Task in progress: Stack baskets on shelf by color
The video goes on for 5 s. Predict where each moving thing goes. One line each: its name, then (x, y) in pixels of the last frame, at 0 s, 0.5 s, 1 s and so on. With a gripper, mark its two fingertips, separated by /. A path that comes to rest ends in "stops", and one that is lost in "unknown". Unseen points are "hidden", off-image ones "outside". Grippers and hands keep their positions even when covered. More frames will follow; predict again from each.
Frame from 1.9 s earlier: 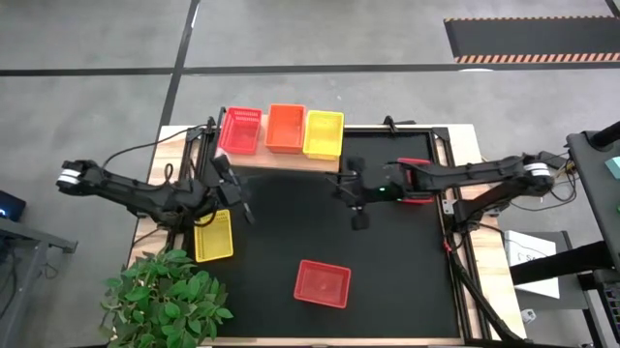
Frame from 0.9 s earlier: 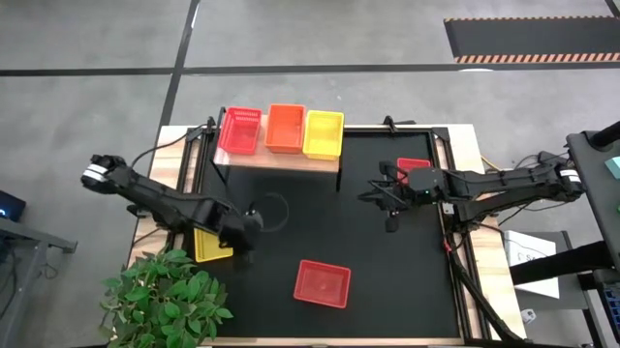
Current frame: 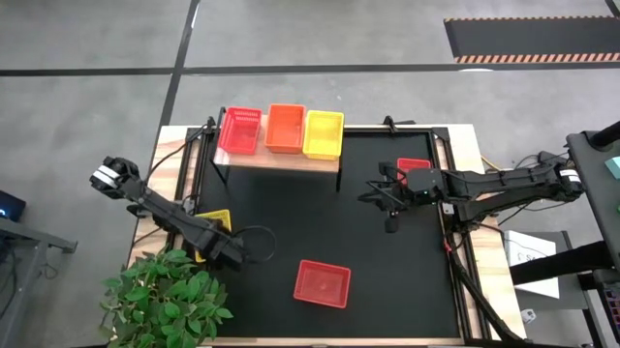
yellow plastic basket: (213, 236) (213, 236) (222, 237) (255, 235) (294, 232) (325, 193) (335, 145) (331, 118) (328, 127) (325, 131) (324, 132)
left gripper: (212, 257)/(219, 246) (213, 255)/(216, 250) (217, 254)/(220, 250) (244, 253)/(246, 249) (277, 252)/(278, 248) (308, 206)/(309, 202) (327, 161)/(327, 157) (332, 141)/(332, 138) (330, 149)/(330, 145) (328, 153)/(328, 148) (328, 154)/(327, 146)
right gripper: (357, 199)/(357, 196) (357, 200)/(357, 197) (363, 202)/(363, 199) (364, 201)/(364, 198) (364, 200)/(364, 197) (371, 201)/(371, 198) (380, 200)/(380, 197) (386, 198)/(386, 195) stops

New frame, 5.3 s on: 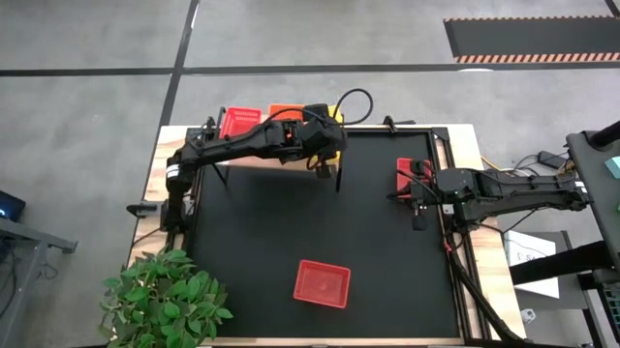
red plastic basket: (322, 283) (322, 283) (322, 283) (322, 283) (322, 283) (320, 281) (316, 269) (301, 226) (277, 155) (266, 146) (256, 137)
left gripper: (330, 157)/(328, 143) (325, 181)/(324, 161) (314, 209)/(315, 186) (293, 241)/(296, 217) (290, 232)/(290, 207) (285, 224)/(283, 200) (279, 213)/(277, 194) (265, 191)/(265, 176) (243, 159)/(239, 148) stops
right gripper: (386, 198)/(386, 195) (383, 197)/(383, 194) (375, 202)/(375, 199) (357, 225)/(356, 219) (346, 256)/(339, 243) (334, 271)/(326, 259) (322, 259)/(320, 254) (306, 224)/(304, 220) (273, 162)/(272, 159) (264, 156)/(264, 152) (255, 150)/(255, 145)

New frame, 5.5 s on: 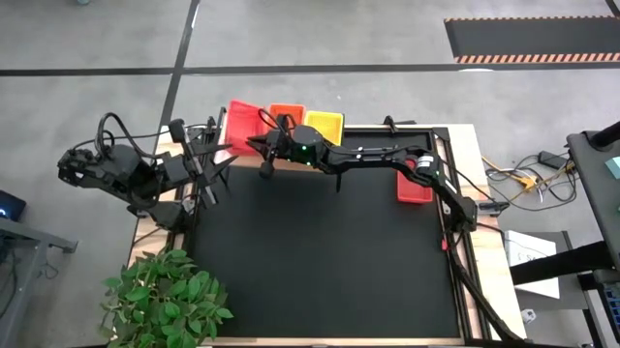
red plastic basket: (415, 181) (415, 181) (415, 181) (415, 181) (415, 181) (415, 181) (415, 181) (415, 181) (415, 181) (411, 182) (397, 186)
left gripper: (238, 156)/(232, 145) (243, 170)/(235, 154) (247, 175)/(240, 157) (251, 166)/(249, 150) (260, 154)/(257, 144) (258, 153)/(255, 144) (267, 183)/(266, 170) (270, 228)/(272, 212) (270, 241)/(277, 223) stops
right gripper: (246, 143)/(247, 138) (273, 147)/(273, 138) (308, 155)/(308, 143) (355, 169)/(356, 156) (359, 178)/(361, 162) (360, 180)/(362, 164) (360, 183)/(363, 167) (372, 191)/(375, 173) (387, 194)/(390, 180) (389, 192)/(392, 183) (380, 193)/(381, 188)

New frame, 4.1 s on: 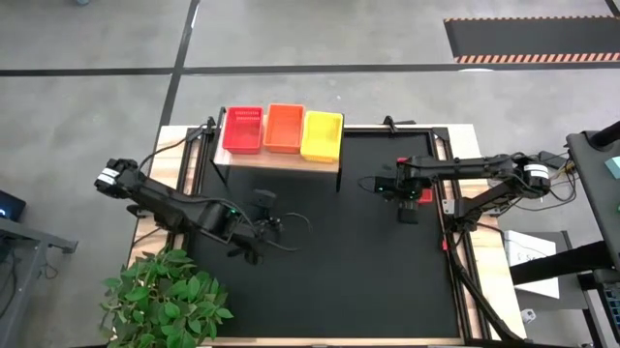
red plastic basket: (415, 181) (410, 182) (386, 190) (349, 206) (345, 214) (347, 214) (340, 209) (320, 198) (260, 136) (243, 123) (242, 126)
left gripper: (269, 243)/(278, 224) (269, 241)/(276, 224) (270, 241)/(276, 223) (282, 246)/(288, 226) (312, 248)/(315, 227) (334, 237)/(333, 222) (327, 224)/(327, 220) (302, 216)/(303, 212) (254, 157)/(253, 154) (242, 143)/(241, 139) (241, 146)/(240, 141)
right gripper: (389, 194)/(393, 182) (389, 191)/(392, 184) (371, 197)/(372, 192) (349, 226)/(347, 215) (364, 255)/(356, 239) (374, 258)/(365, 246) stops

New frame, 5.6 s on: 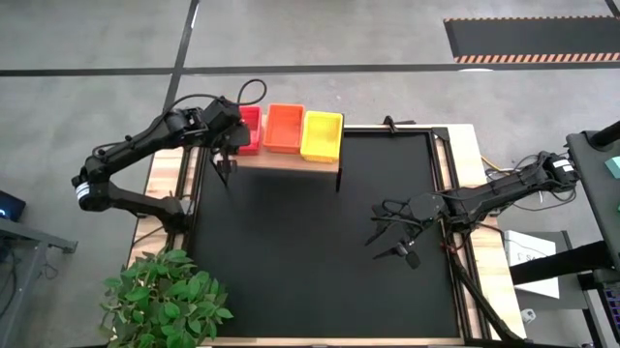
left gripper: (241, 150)/(239, 144) (252, 151)/(247, 139) (267, 187)/(262, 177) (261, 208)/(260, 204) (240, 203)/(240, 200) (230, 200)/(230, 197) (234, 203)/(234, 200) (239, 205)/(239, 202) (242, 207)/(242, 204) stops
right gripper: (373, 258)/(365, 246) (372, 255)/(365, 241) (372, 236)/(365, 226) (380, 215)/(377, 209) (395, 207)/(395, 203) (398, 212)/(398, 209) stops

